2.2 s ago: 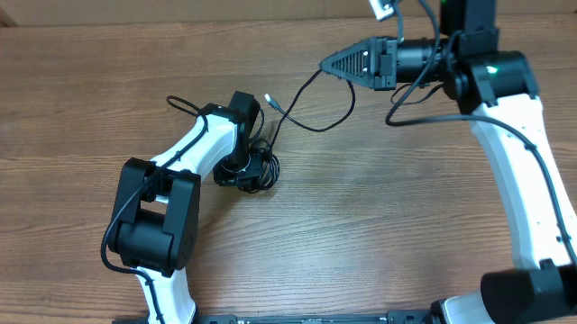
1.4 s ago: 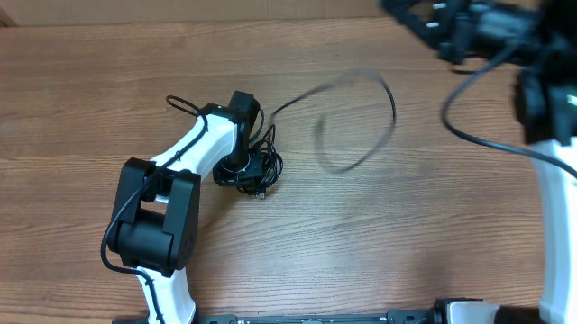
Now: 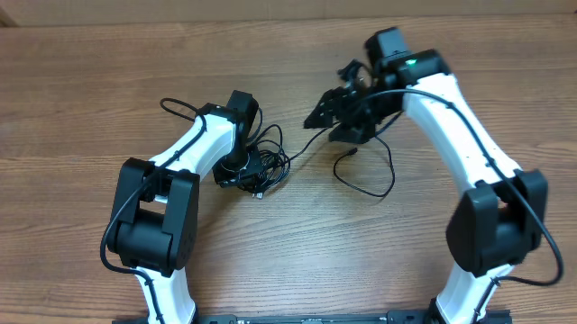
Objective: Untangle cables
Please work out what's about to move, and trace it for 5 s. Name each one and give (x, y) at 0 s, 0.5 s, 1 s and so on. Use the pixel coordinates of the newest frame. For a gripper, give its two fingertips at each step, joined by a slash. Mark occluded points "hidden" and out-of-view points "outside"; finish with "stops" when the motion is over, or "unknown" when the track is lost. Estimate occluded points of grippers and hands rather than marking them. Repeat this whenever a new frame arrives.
tangled black cables: (281, 166) (281, 166) (279, 165) (278, 161) (277, 166) (277, 170) (277, 172) (277, 176) (285, 176) (293, 177) (300, 178)
robot's left gripper: (244, 183)/(245, 183) (245, 184)/(245, 184) (245, 184)/(245, 184) (246, 185)/(246, 185) (244, 187)/(250, 185) (233, 181)/(249, 177) (227, 187)/(251, 181) (242, 192)/(242, 192) (253, 186)/(253, 186) (261, 186)/(261, 186) (266, 188)/(266, 188)
robot's right gripper: (305, 128)/(326, 138) (282, 149)/(307, 160) (289, 161)/(289, 161) (294, 138)/(294, 138) (300, 116)/(300, 116) (318, 123)/(324, 124) (304, 141)/(313, 141) (281, 153)/(296, 153) (274, 174)/(292, 178) (278, 171)/(293, 180) (277, 181)/(292, 192)

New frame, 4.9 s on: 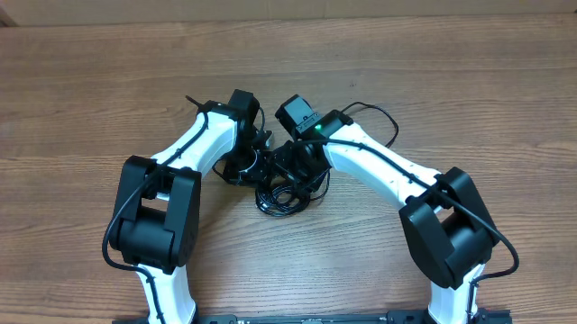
tangled black cables: (299, 178) (302, 178) (305, 178) (306, 176) (306, 176) (308, 176) (308, 176) (308, 175) (309, 171) (312, 162) (315, 157)
robot's left gripper: (265, 187)/(266, 187) (269, 189)/(269, 189) (272, 191)/(272, 191) (272, 193)/(272, 193) (272, 193)/(276, 192) (272, 198)/(279, 198) (267, 164)/(282, 166) (276, 180)/(291, 183) (270, 185)/(271, 185) (286, 173)/(286, 173) (285, 176)/(285, 176)
robot's right gripper: (276, 179)/(292, 189) (279, 190)/(289, 199) (292, 192)/(292, 192) (294, 156)/(294, 156) (289, 171)/(300, 177) (293, 183)/(305, 189) (299, 180)/(310, 185) (310, 194)/(319, 198) (317, 178)/(324, 181) (309, 166)/(320, 169) (295, 157)/(308, 160)

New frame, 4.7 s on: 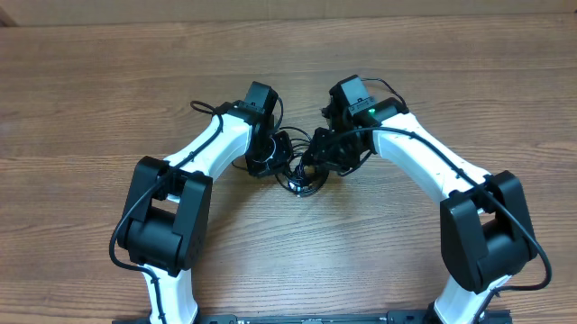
robot's left gripper: (288, 169)/(288, 169) (285, 177)/(285, 177) stops
robot's right gripper: (304, 163)/(316, 165) (296, 155)/(308, 158) (298, 156)/(309, 159) (298, 169)/(308, 171) (303, 169)/(304, 169) (294, 156)/(294, 156) (302, 141)/(302, 141) (305, 153)/(307, 155) (295, 164)/(308, 167) (295, 160)/(307, 163) (302, 163)/(302, 163)

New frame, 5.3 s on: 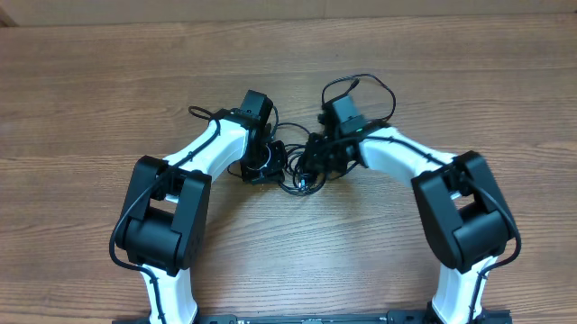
tangled black cables: (313, 153) (310, 145) (307, 137) (310, 133) (316, 137) (321, 149) (323, 155) (325, 158) stops
robot's left gripper: (281, 178)/(283, 178) (281, 178)/(283, 178) (281, 179)/(283, 178) (281, 178)/(283, 178) (281, 179)/(283, 178) (280, 179)/(284, 177) (276, 178)/(284, 176) (277, 146)/(297, 151) (301, 161)/(316, 174) (298, 153)/(314, 167) (303, 172)/(303, 173)
robot's right gripper: (303, 162)/(303, 162) (306, 134)/(306, 134) (306, 121)/(306, 121) (321, 106)/(321, 106) (327, 119)/(327, 119) (327, 150)/(327, 151) (332, 171)/(332, 171) stops

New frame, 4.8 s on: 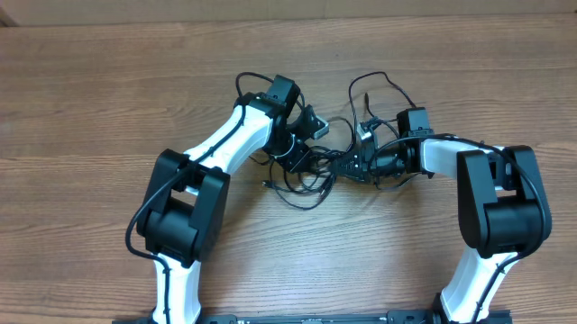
tangled black cables: (325, 158) (325, 161) (322, 155) (317, 150) (314, 147) (311, 146) (309, 146) (307, 147) (308, 146) (309, 149) (310, 153)
robot's left gripper: (304, 165)/(305, 167) (303, 173)/(303, 174) (305, 168)/(305, 168) (297, 163)/(297, 163) (294, 156)/(294, 156) (295, 150)/(295, 150) (297, 150)/(297, 150) (297, 150)/(297, 150) (298, 148)/(298, 148) (298, 154)/(299, 154) (293, 165)/(293, 165)
robot's right gripper: (330, 169)/(330, 169) (338, 161)/(339, 167) (328, 148)/(328, 154) (325, 145)/(326, 150) (323, 130)/(321, 133) (306, 136)/(308, 140) (302, 140)/(306, 143) (297, 142)/(301, 146) (291, 145)/(295, 147) (309, 136)/(309, 136) (323, 130)/(323, 130)

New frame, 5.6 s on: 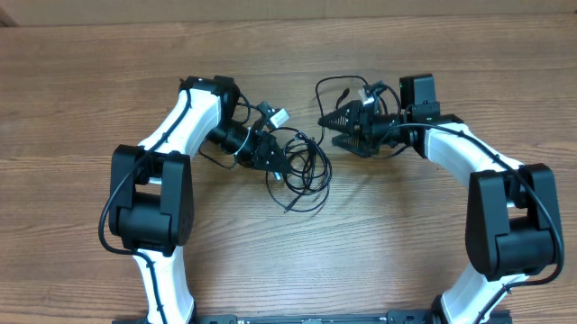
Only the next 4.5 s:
tangled black cables: (312, 158) (304, 157) (298, 167) (297, 167) (296, 167) (294, 170) stops
robot's left gripper: (291, 170)/(291, 170) (278, 154)/(284, 148) (264, 158)/(275, 151) (288, 172)/(289, 172) (288, 188)/(289, 188) (265, 186)/(265, 186) (264, 187)/(264, 187) (264, 187)/(264, 187) (264, 187)/(264, 187) (272, 190)/(273, 190)
robot's right gripper: (323, 125)/(334, 142) (332, 151)/(356, 170) (336, 152)/(362, 170) (342, 152)/(366, 166) (343, 152)/(368, 166) (314, 160)/(337, 168) (303, 145)/(323, 152) (305, 142)/(323, 148) (310, 147)/(313, 148) (310, 149)/(310, 149)

